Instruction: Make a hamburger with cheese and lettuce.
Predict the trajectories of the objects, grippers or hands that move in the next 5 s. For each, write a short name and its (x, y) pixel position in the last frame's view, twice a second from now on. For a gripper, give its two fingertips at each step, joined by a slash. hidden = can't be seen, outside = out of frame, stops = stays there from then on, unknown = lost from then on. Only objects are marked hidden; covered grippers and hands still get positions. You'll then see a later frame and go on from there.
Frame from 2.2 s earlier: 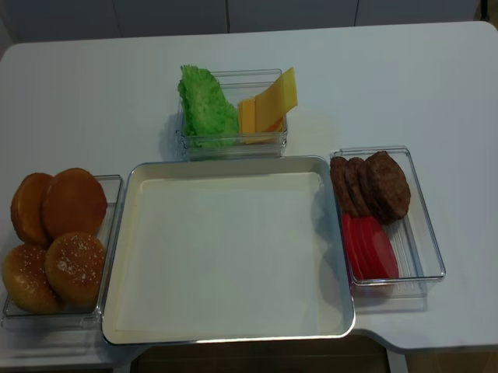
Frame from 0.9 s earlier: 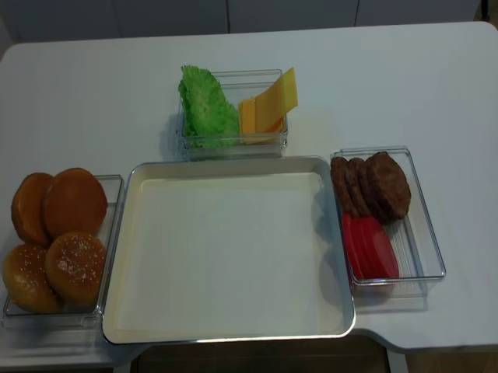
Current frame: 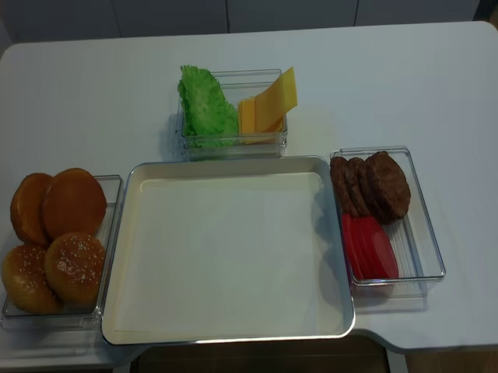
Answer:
bottom bun half: (34, 211) (34, 211) (34, 211) (34, 211) (34, 211) (34, 211) (34, 211) (33, 211) (33, 212) (36, 200) (41, 172)
black robot gripper: outside (23, 145)/(0, 143) (19, 170)/(0, 169) (34, 186)/(1, 186) (28, 192)/(1, 193) (37, 198)/(4, 200) (36, 198)/(8, 200) (36, 198)/(12, 199) (37, 198)/(15, 198) (38, 186)/(16, 186) (42, 158)/(20, 158)

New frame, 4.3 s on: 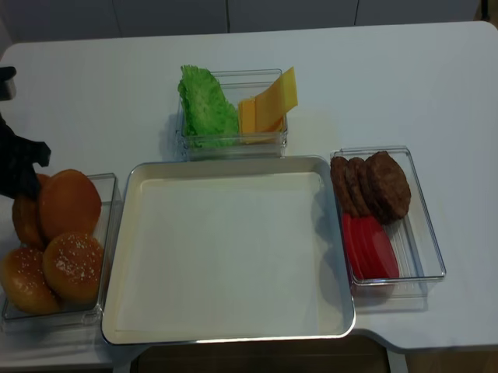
bottom bun half: (33, 213) (39, 185) (44, 156) (50, 128) hidden hidden hidden hidden hidden hidden hidden
black robot gripper: (37, 198)/(15, 198) (40, 170)/(18, 170) (44, 142)/(22, 142) (48, 114)/(26, 115) (130, 156)/(109, 155) (215, 202)/(195, 198) (257, 232)/(238, 228) (249, 233)/(233, 233) (243, 217)/(226, 217) (249, 226)/(231, 223) (245, 234)/(227, 232)

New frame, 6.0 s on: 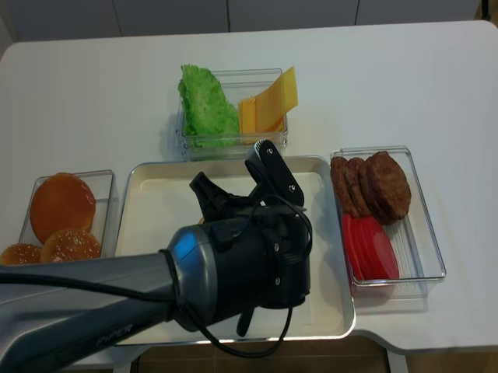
black robot gripper: (236, 249)/(219, 249) (235, 248)/(218, 249) (235, 248)/(218, 249) (234, 248)/(217, 249) (231, 248)/(216, 251) (231, 246)/(215, 254) (234, 242)/(212, 257) (241, 238)/(217, 255) (257, 214)/(231, 224) (235, 195)/(208, 194) (149, 137)/(119, 130)

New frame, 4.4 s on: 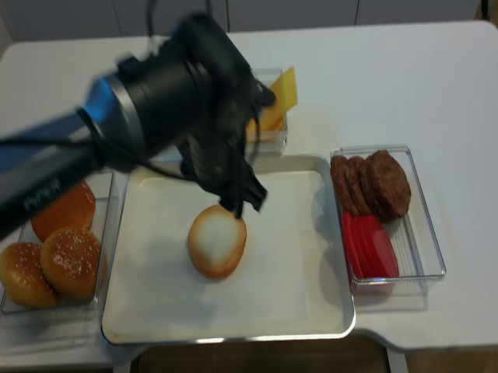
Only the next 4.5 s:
black robot gripper: (258, 211)/(231, 211) (149, 137)/(119, 130) outside outside outside outside outside outside outside outside

